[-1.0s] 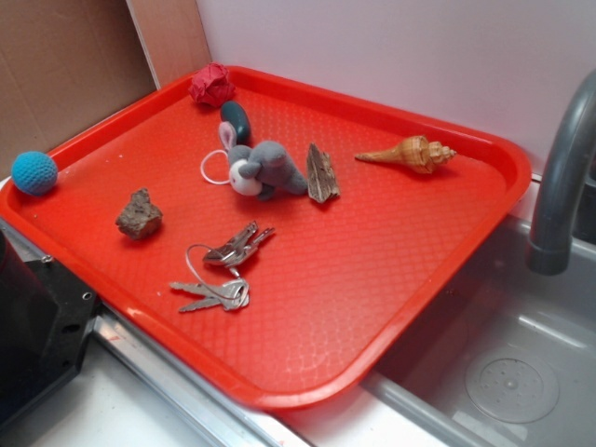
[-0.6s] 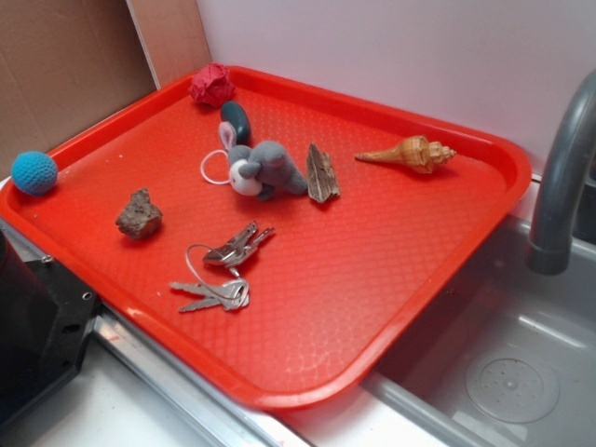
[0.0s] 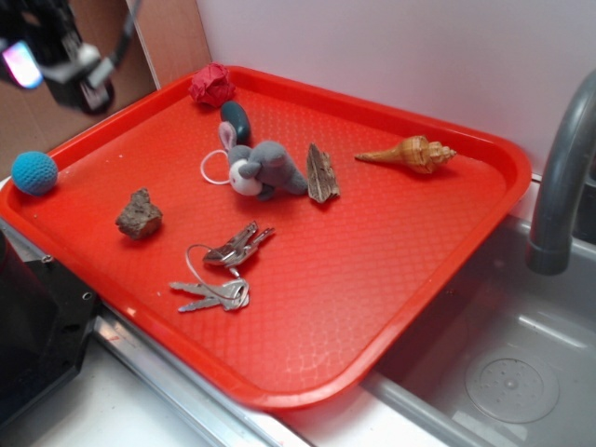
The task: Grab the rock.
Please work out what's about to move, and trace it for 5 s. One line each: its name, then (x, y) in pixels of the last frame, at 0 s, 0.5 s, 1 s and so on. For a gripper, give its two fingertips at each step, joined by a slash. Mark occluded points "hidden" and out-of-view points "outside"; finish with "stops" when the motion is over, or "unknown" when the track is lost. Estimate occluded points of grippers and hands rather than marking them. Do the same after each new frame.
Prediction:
robot's right gripper: (37, 81)/(95, 101) (71, 157)/(123, 180) (103, 203)/(149, 228) (105, 223)/(148, 252) (111, 223)/(156, 252) (108, 226)/(153, 252) (120, 235)/(141, 247) (122, 229)/(159, 258) (119, 226)/(162, 260) (126, 219)/(164, 255) (189, 201)/(221, 230)

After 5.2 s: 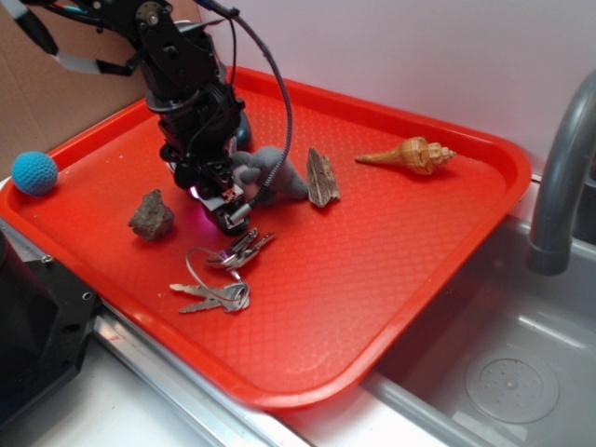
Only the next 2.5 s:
brown rough rock: (151, 217) (128, 230) (123, 226) (123, 223) (117, 226) (120, 227)
robot's right gripper: (202, 201)/(229, 226) (151, 197)/(188, 229) (112, 165)/(147, 194) (115, 194)/(152, 226) (118, 216)/(151, 248) (133, 220)/(161, 247)

